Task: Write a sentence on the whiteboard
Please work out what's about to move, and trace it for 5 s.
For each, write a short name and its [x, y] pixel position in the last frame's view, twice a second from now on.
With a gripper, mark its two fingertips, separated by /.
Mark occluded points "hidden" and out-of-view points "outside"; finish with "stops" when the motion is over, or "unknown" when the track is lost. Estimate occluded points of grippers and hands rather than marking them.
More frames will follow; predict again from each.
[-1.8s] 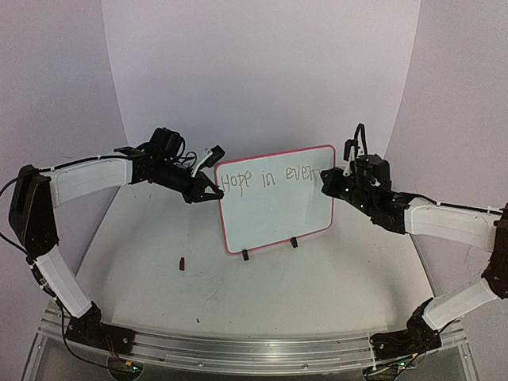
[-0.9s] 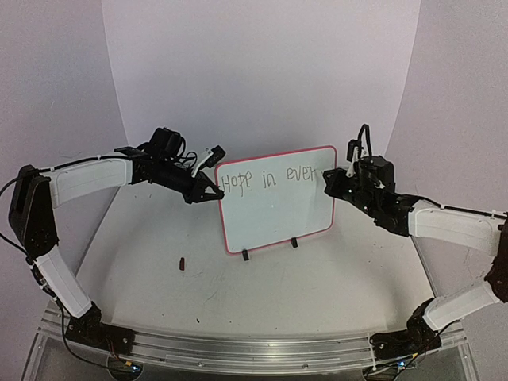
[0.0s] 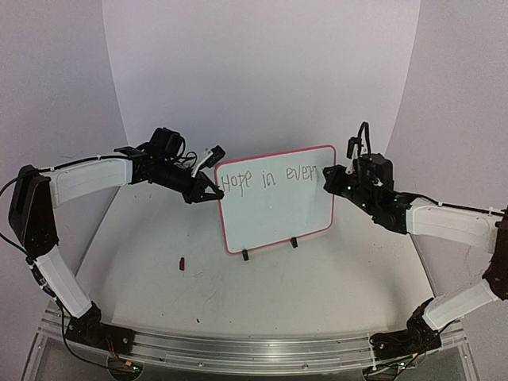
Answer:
whiteboard marker: [325, 171] [329, 172] [332, 173] [330, 170] [329, 174] [327, 182] [327, 185] [322, 193] [281, 221] [253, 214] [250, 217]
right gripper: [323, 172]/[325, 169] [327, 173]/[329, 170] [330, 174]/[332, 171] [329, 172]/[330, 168] [327, 175]/[329, 172] [325, 183]/[327, 180] [325, 186]/[327, 183] [320, 194]/[322, 191] [280, 223]/[281, 220] [252, 215]/[253, 212] [248, 219]/[250, 215]

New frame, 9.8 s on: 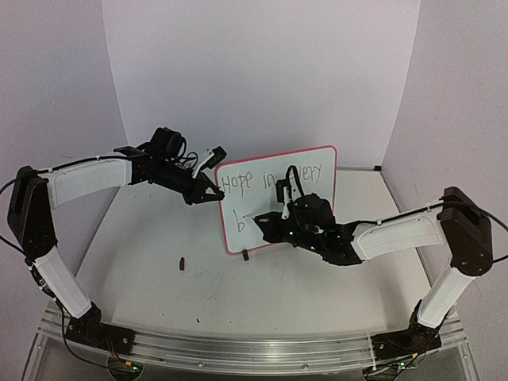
whiteboard marker: [256, 219] [257, 222] [259, 225] [260, 228] [261, 224] [263, 224] [266, 223] [271, 215] [274, 220] stops
right gripper: [254, 220]/[256, 217] [255, 223]/[257, 220] [257, 226]/[259, 223] [258, 229]/[260, 226] [260, 226]/[261, 223] [262, 226]/[263, 223] [264, 225]/[266, 222] [269, 217]/[271, 214] [273, 222]/[274, 219] stops

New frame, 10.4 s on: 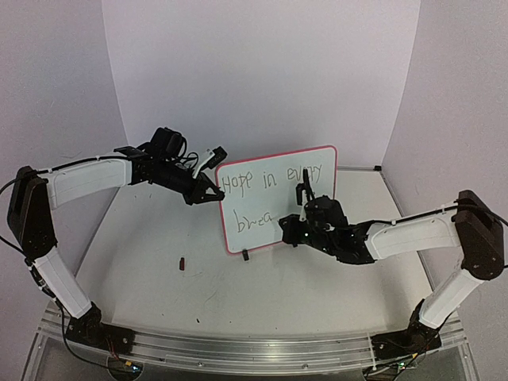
whiteboard marker: [280, 221] [288, 214] [284, 219] [284, 217] [286, 215] [287, 214] [283, 211] [283, 215] [285, 224] [289, 214] [288, 210]
right gripper: [279, 223]/[280, 220] [287, 215]/[288, 212] [283, 220]/[284, 217] [283, 218]/[284, 215] [284, 216]/[286, 213] [286, 215]/[287, 212] [281, 212]/[283, 209] [281, 216]/[283, 213] [283, 225]/[285, 222] [288, 215]/[289, 211] [287, 211]/[288, 208]

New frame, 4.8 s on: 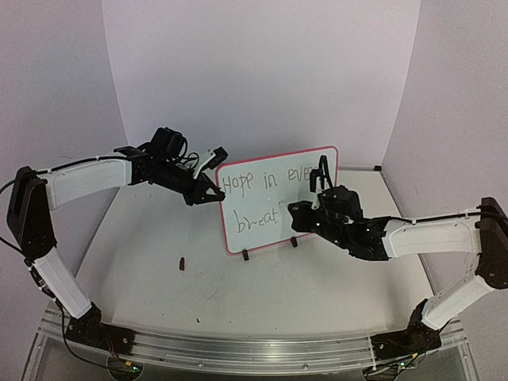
whiteboard marker: [289, 206] [288, 214] [287, 221] [288, 218] [290, 217] [294, 220] [295, 223] [295, 222] [294, 217] [297, 212] [299, 222]
right gripper: [287, 208]/[289, 205] [286, 215]/[288, 212] [285, 222]/[287, 219] [286, 219]/[288, 216] [289, 217]/[290, 214] [292, 221]/[294, 218] [294, 224]/[295, 221] [293, 223]/[295, 220] [292, 218]/[294, 215] [296, 213]/[297, 210] [298, 223]/[299, 220]

